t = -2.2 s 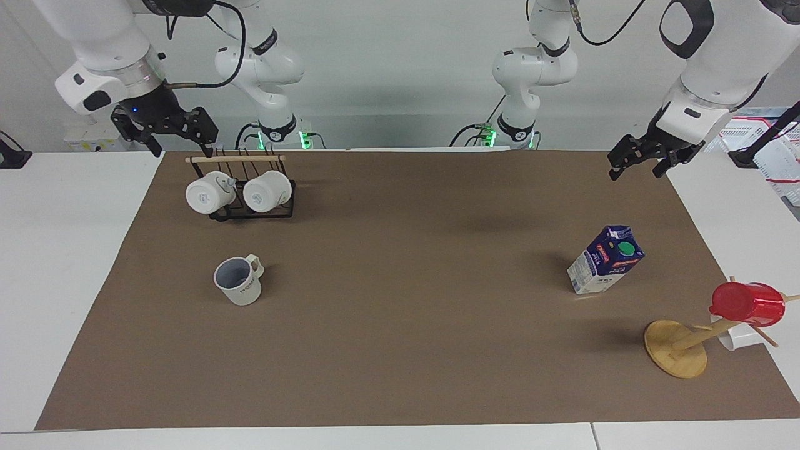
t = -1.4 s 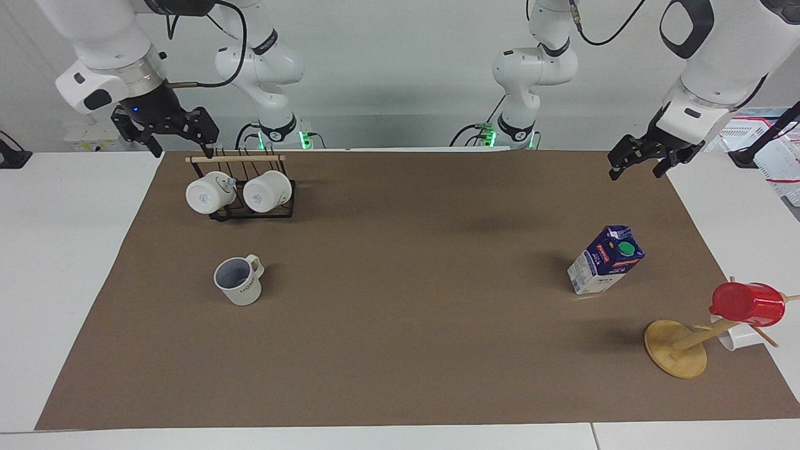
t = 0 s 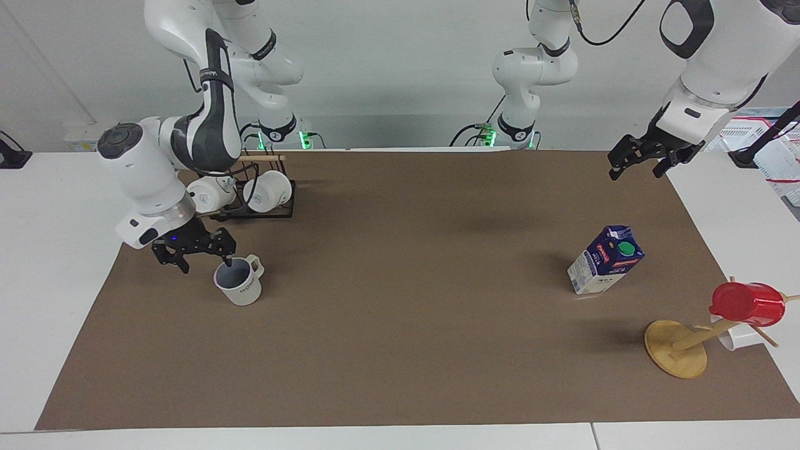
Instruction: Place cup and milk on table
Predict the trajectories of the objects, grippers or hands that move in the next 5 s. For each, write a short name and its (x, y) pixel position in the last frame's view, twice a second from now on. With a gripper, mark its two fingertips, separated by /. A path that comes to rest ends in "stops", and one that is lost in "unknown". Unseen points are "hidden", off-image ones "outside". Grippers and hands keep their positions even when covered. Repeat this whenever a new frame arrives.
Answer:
white mug with dark interior: (239, 280) (239, 280) (243, 278) (281, 268) (352, 257) (381, 255) (384, 259) (386, 263) stops
robot's left gripper: (615, 177)/(656, 174) (615, 177)/(656, 174) (615, 177)/(656, 174) (615, 177)/(656, 174) (615, 177)/(656, 174) (616, 177)/(657, 174) (621, 181)/(662, 178) (615, 208)/(655, 205) (604, 245)/(640, 241) (603, 252)/(636, 247) (609, 250)/(626, 248)
robot's right gripper: (188, 270)/(228, 264) (196, 282)/(233, 277) (220, 286)/(226, 284) (253, 273)/(254, 273) (342, 262)/(344, 262) (370, 261)/(371, 260) (373, 268)/(374, 267) (376, 272)/(377, 271) (338, 270)/(363, 254) (237, 227)/(282, 216) (169, 171)/(217, 169)

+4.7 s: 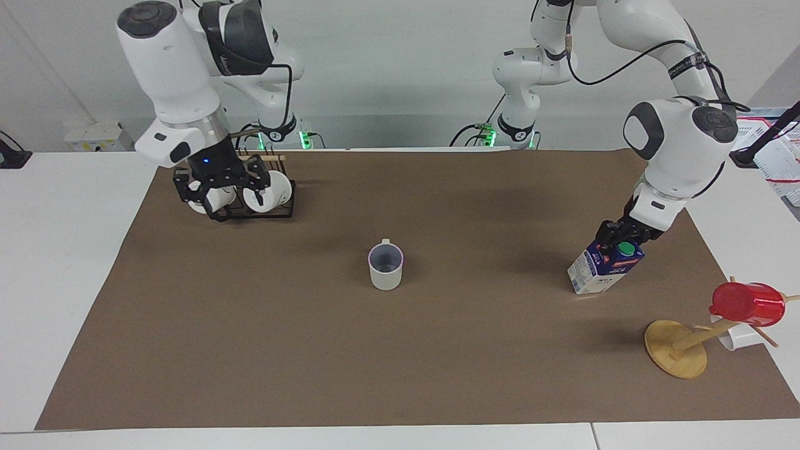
blue and white milk carton: (605, 260) (606, 255) (548, 255) (489, 258) (463, 261) (441, 256) (429, 258) stops
robot's left gripper: (604, 253)/(632, 249) (610, 244)/(627, 242) (558, 240)/(575, 238) (481, 245)/(497, 243) (456, 249)/(472, 247) (434, 245)/(450, 242) (422, 247)/(438, 244) (422, 248)/(438, 246) (416, 250)/(443, 246) (412, 238)/(451, 233) (482, 240)/(521, 233)
robot's right gripper: (211, 211)/(258, 203) (158, 153)/(206, 155) (172, 148)/(217, 155) (162, 148)/(209, 151) (162, 147)/(209, 151) (162, 147)/(209, 151) (162, 147)/(209, 151) (162, 147)/(209, 151) (161, 154)/(209, 157) stops

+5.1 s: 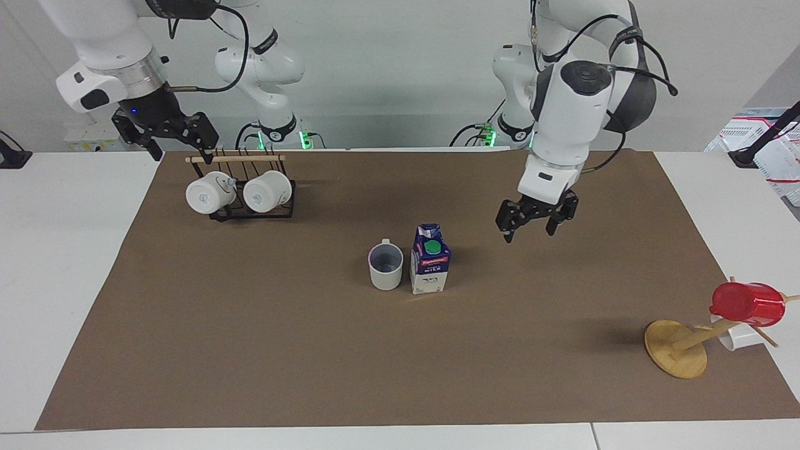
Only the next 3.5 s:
robot's left gripper: (511, 240)/(549, 233) (582, 222)/(621, 217) (614, 197)/(655, 194) (619, 183)/(660, 180) stops

